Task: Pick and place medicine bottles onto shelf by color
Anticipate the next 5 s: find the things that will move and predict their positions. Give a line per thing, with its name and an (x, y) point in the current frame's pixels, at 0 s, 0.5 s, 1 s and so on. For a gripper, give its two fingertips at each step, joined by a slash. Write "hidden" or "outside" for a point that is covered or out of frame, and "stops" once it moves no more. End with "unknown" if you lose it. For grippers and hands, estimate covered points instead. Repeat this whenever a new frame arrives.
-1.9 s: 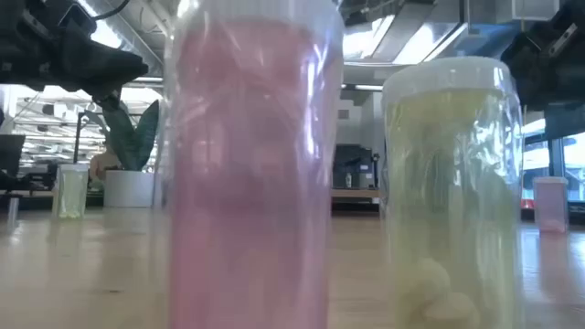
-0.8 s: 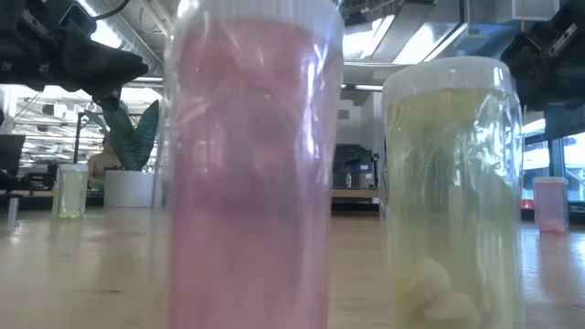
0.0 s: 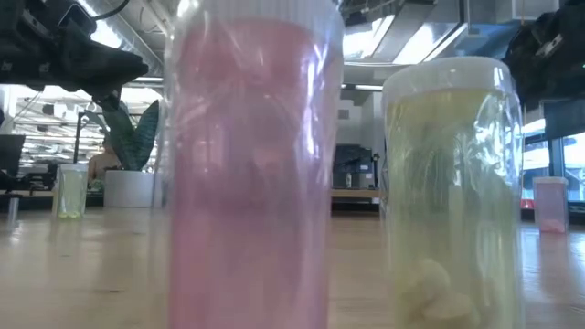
left gripper: (143, 60)/(147, 69) (143, 60)/(147, 69) (142, 55)/(147, 65) (142, 22)/(147, 32) outside outside outside outside outside outside outside
right gripper: (459, 84)/(463, 77) (450, 51)/(454, 46) (460, 44)/(464, 42) (477, 39)/(490, 46) (488, 41)/(506, 47) (502, 57)/(523, 58) (523, 93)/(544, 90) (533, 131)/(554, 138) (534, 144)/(556, 139) stops

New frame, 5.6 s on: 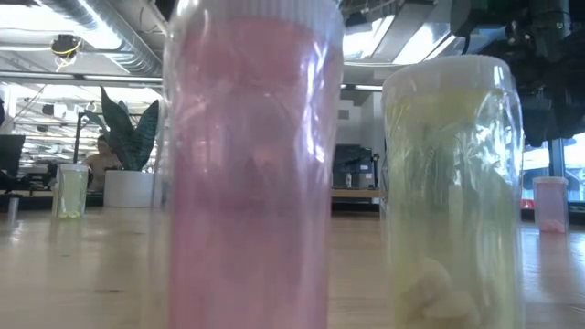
right gripper: (534, 146)/(558, 139) (534, 146)/(558, 139) (531, 144)/(558, 139) (524, 139)/(553, 139) (523, 141)/(551, 140) (523, 144)/(556, 141) (537, 162)/(571, 158) (548, 179)/(583, 173) (545, 182)/(580, 176) (543, 183)/(575, 177) (543, 184)/(571, 179)

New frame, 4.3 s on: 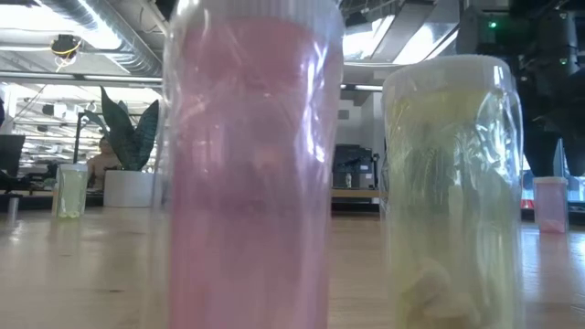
right gripper: (543, 183)/(577, 176) (543, 184)/(570, 178) (544, 185)/(573, 180) (546, 187)/(576, 182) (545, 187)/(572, 183) (544, 187)/(568, 184) (544, 187)/(567, 185) (545, 187)/(566, 185) (548, 187)/(561, 186) (545, 186)/(558, 184) (539, 178)/(550, 176)

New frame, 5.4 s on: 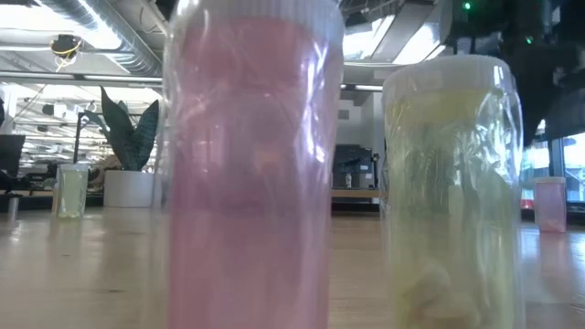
blue medicine bottle: (521, 166) hidden hidden hidden (350, 136) (352, 153) (354, 162) (354, 165) (355, 165) (358, 162) (360, 163)
right gripper: (520, 148)/(528, 146) (484, 103)/(491, 101) (438, 110)/(445, 109) (393, 117)/(398, 117) (347, 124)/(352, 125) (351, 142)/(354, 143) (352, 152)/(355, 153) (352, 155)/(356, 156) (353, 155)/(357, 156) (357, 152)/(360, 153) (359, 153)/(362, 154)

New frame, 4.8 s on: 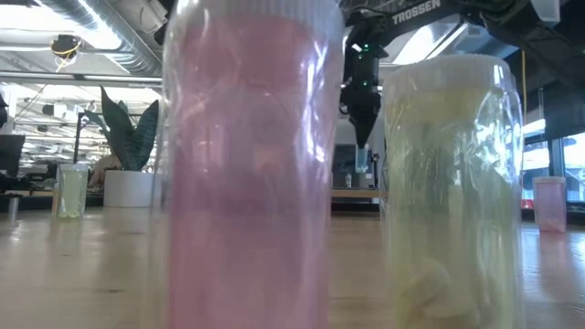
blue medicine bottle: (361, 158) (359, 171) (362, 175) stops
right gripper: (360, 148)/(363, 149) (358, 160)/(361, 161) (361, 164)/(364, 165) (360, 164)/(363, 165) (360, 165)/(362, 166) (359, 166)/(362, 167) (358, 167)/(361, 168) (358, 167)/(361, 168) (359, 172)/(363, 172) (359, 170)/(362, 170) (358, 163)/(361, 162)

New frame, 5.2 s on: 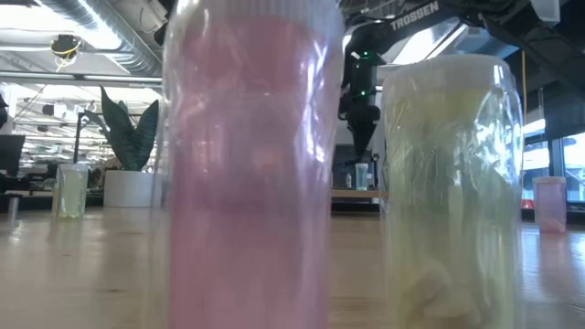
right gripper: (357, 159)/(360, 157) (355, 130)/(358, 128) (349, 81)/(353, 77) (337, 39)/(343, 31) (324, 35)/(329, 22) (318, 46)/(324, 32) (318, 72)/(324, 58) (315, 104)/(323, 92) (308, 133)/(318, 123) (306, 161)/(317, 155) (305, 186)/(319, 184)

